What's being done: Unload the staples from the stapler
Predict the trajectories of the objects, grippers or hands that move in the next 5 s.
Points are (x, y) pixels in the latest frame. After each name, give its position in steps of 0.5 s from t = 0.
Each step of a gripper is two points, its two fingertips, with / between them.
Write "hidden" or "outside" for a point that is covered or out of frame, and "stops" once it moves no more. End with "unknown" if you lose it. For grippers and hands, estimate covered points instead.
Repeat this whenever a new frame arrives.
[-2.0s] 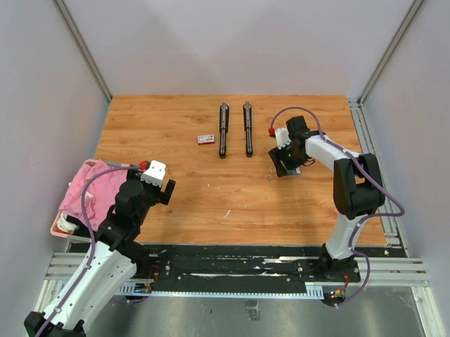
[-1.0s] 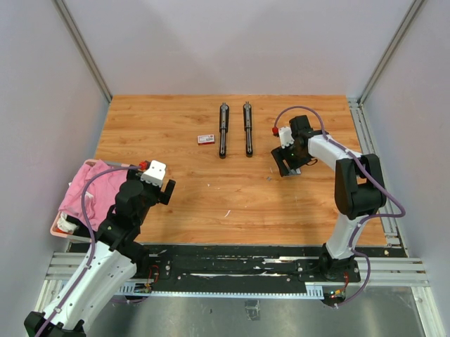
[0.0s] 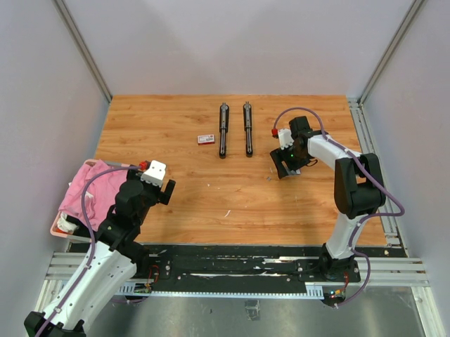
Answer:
robot's right gripper: (280, 177)/(294, 170) (282, 176)/(296, 169) (283, 175)/(294, 169) (283, 176)/(295, 170) (284, 177)/(294, 171) (284, 176)/(294, 170) (284, 177)/(293, 171) (283, 176)/(295, 168) (274, 171)/(286, 160) (264, 181)/(274, 167) (269, 183)/(279, 168)

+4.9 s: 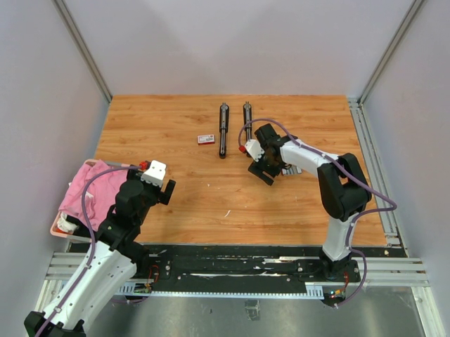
robot's right gripper: (268, 183)/(278, 169) (270, 181)/(280, 167) (273, 178)/(283, 163) (276, 172)/(290, 157) (290, 175)/(306, 159) (298, 179)/(313, 164) (304, 173)/(321, 160) (302, 168)/(321, 156) (278, 153)/(291, 144) (267, 169)/(274, 164) (270, 171)/(275, 167)

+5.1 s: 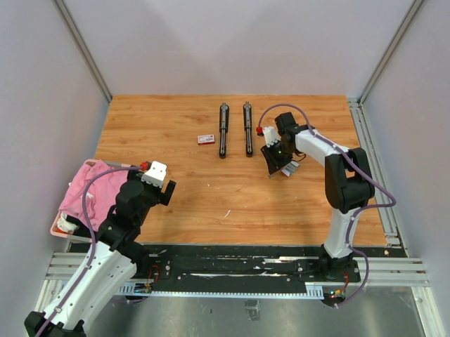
short grey staple strip: (270, 176) (270, 176) (270, 176) (270, 176) (271, 176) (279, 168) (290, 163) (294, 160) (295, 162) stops
robot's right gripper: (270, 173)/(275, 170) (271, 174)/(274, 172) (270, 176)/(273, 173) (270, 175)/(270, 175) (269, 174)/(270, 173) (280, 165)/(281, 165) (291, 161)/(291, 161) (293, 158)/(294, 157) (293, 161)/(294, 161) (294, 160)/(294, 160) (291, 164)/(292, 163)

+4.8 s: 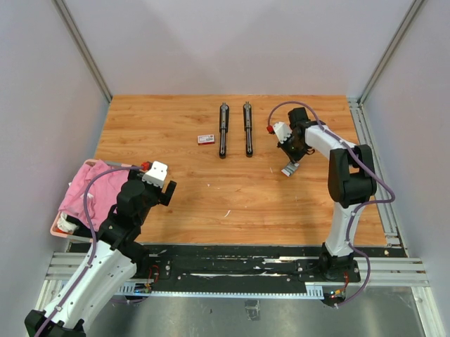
robot's left gripper: (144, 173)/(169, 183) (144, 173)/(169, 183) (144, 173)/(169, 183) (144, 173)/(169, 183) (145, 173)/(169, 183) (158, 162)/(178, 180) (189, 140)/(202, 161) (204, 133)/(214, 149) (203, 132)/(213, 144) (203, 133)/(213, 146) (203, 137)/(211, 148)
robot's right gripper: (292, 162)/(293, 162) (291, 164)/(291, 163) (290, 164)/(291, 163) (291, 160)/(292, 158) (289, 157)/(300, 145) (302, 154)/(316, 142) (303, 159)/(317, 148) (306, 163)/(321, 152) stops

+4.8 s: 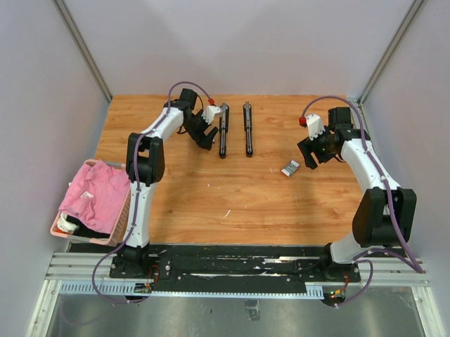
red and white staple box sleeve: (207, 140) (207, 141) (208, 142) (208, 142) (209, 142) (209, 142) (208, 145) (205, 151) (204, 161) (213, 180) (227, 189)
robot's left gripper: (202, 137)/(211, 148) (202, 143)/(209, 152) (199, 152)/(206, 161) (195, 142)/(209, 151) (199, 133)/(215, 143) (200, 136)/(216, 146) (205, 140)/(213, 146) (203, 147)/(211, 152) (200, 161)/(207, 166) (206, 179)/(213, 185) (226, 187)/(233, 195)

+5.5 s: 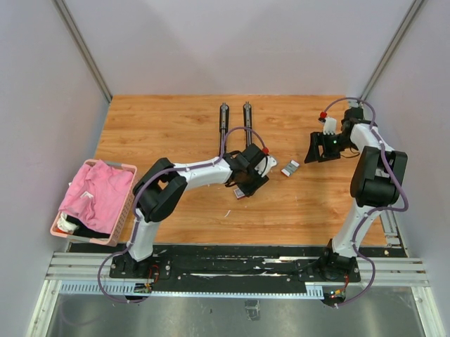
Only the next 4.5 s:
small tray of staples: (290, 168) (290, 168) (290, 168) (290, 168) (290, 168) (290, 169) (284, 171) (281, 172) stops
robot's left gripper: (247, 186)/(254, 194) (250, 183)/(258, 192) (251, 184)/(258, 193) (246, 177)/(260, 194) (246, 173)/(257, 193) (240, 183)/(250, 203) (238, 185)/(247, 202) (239, 186)/(245, 198) (240, 183)/(246, 194) (243, 179)/(250, 190)
robot's right gripper: (306, 162)/(318, 161) (308, 154)/(321, 153) (304, 158)/(316, 158) (302, 156)/(313, 157) (293, 157)/(303, 157) (289, 163)/(299, 163) (284, 171)/(293, 172) (281, 173)/(289, 173) (286, 169)/(292, 169) (287, 167)/(290, 166)

